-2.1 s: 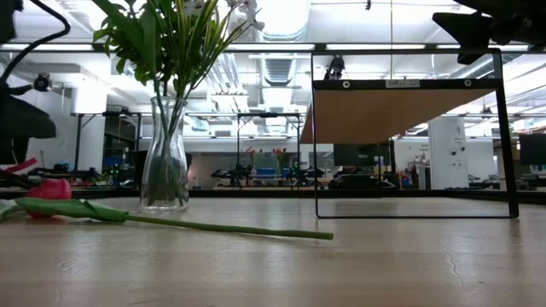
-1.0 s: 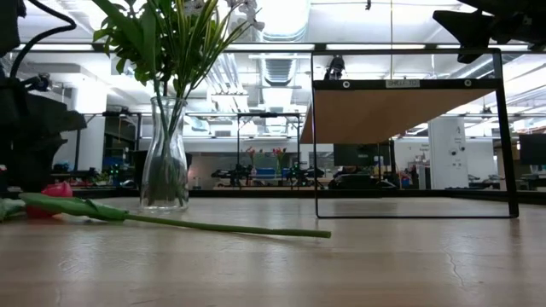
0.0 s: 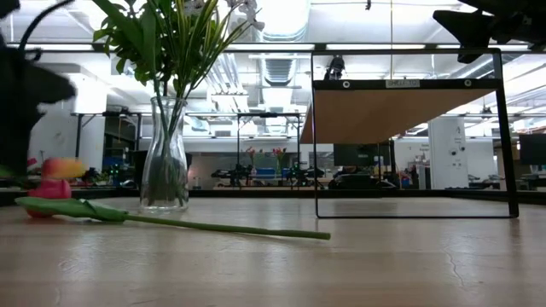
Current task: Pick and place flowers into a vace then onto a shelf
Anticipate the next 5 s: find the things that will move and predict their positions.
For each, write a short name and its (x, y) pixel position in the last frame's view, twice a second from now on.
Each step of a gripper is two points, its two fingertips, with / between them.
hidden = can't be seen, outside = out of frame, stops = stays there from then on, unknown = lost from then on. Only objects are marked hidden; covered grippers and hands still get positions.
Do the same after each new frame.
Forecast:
orange-yellow tulip: (13, 177) (60, 78) (98, 41) (125, 37) (141, 25) (154, 22) (162, 22) (167, 29) (170, 40) (174, 53) (176, 60)
robot's left gripper: (27, 164)/(27, 164) (109, 51)/(109, 51) outside outside outside outside outside outside outside outside outside

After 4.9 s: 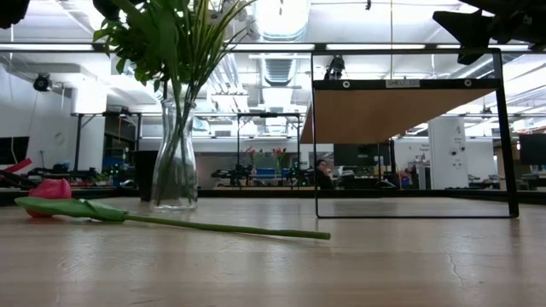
clear glass vase: (176, 156) (175, 156) (177, 153) (209, 155) (217, 156) stops
orange-yellow tulip: (177, 60) (172, 60) (172, 47) (194, 43) (200, 43) (197, 47) (202, 50) (205, 52) (205, 53) (205, 55) (208, 57)
bunch of white flowers with long green leaves: (189, 76) (184, 77) (174, 73) (200, 74) (205, 76) (201, 77) (204, 76) (206, 76) stops
robot's left gripper: outside (162, 3)/outside outside (179, 18)/outside (178, 28)/(183, 5) (170, 20)/outside (177, 20)/(177, 1) outside outside outside outside

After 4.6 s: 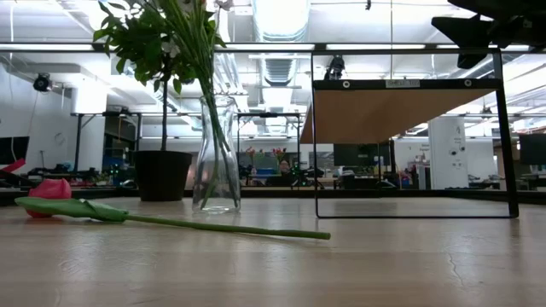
orange-yellow tulip: (205, 55) (208, 57) (212, 59) (216, 60) (220, 60) (217, 63) (217, 64) (219, 64) (221, 64) (224, 64) (227, 64)
bunch of white flowers with long green leaves: (205, 77) (210, 77) (215, 77) (219, 76) (223, 75) (224, 81) (225, 82) (226, 82) (227, 82) (229, 80) (229, 78)
robot's left gripper: outside (200, 0)/outside (202, 12)/(201, 0) (196, 20)/outside (193, 24)/(210, 4) (195, 24)/(208, 7) (193, 26)/(210, 7) (191, 27)/(212, 5) (191, 27)/(213, 5) (196, 23)/outside (201, 20)/outside
robot's right gripper: (448, 0)/(433, 20) (448, 0)/(433, 20) (448, 1)/(433, 21) (448, 1)/(433, 21) (448, 1)/(433, 21) outside outside outside outside outside outside

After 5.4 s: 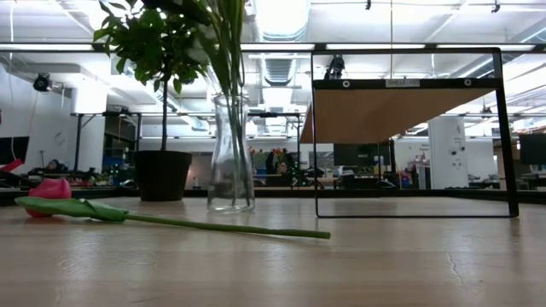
orange-yellow tulip: (230, 67) (233, 72) (236, 81) (236, 84) (234, 87) (231, 90) stops
robot's left gripper: (204, 21)/outside (204, 20)/outside (201, 16)/outside (196, 10)/outside (195, 11)/outside (192, 3)/outside outside (76, 19)/outside outside/(22, 13) outside/(7, 42) (12, 123)/(101, 119)
robot's right gripper: outside outside outside outside outside outside outside outside/(378, 11) (395, 12)/(388, 27) (391, 20)/(385, 36) (395, 39)/(387, 52)

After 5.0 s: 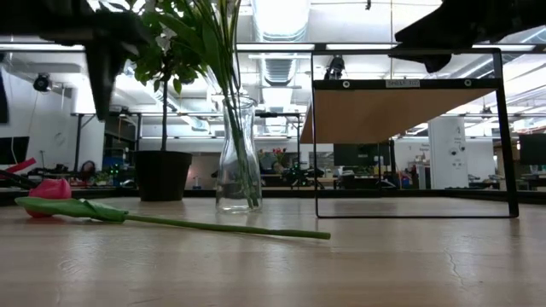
pink-red tulip: (153, 217) (154, 217) (156, 217) (128, 213) (82, 205) (35, 198) (46, 114) hidden hidden (247, 7) (249, 7)
robot's left gripper: (12, 123)/(101, 119) (62, 205)/(150, 191) (59, 216)/(147, 209) (36, 216)/(92, 222) outside outside outside outside outside outside outside
robot's right gripper: (395, 39)/(387, 52) (399, 60)/(391, 71) (400, 60)/(392, 71) (400, 60)/(392, 71) (401, 65)/(394, 75) (402, 68)/(394, 79) (398, 45)/(391, 59) (396, 15)/(389, 32) outside outside outside

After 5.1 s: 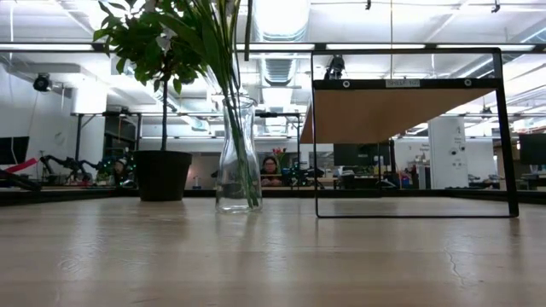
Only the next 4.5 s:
pink-red tulip: (250, 7) (252, 9) (268, 2) hidden (285, 10) (268, 15) (262, 29) (257, 48) (257, 69) (256, 76)

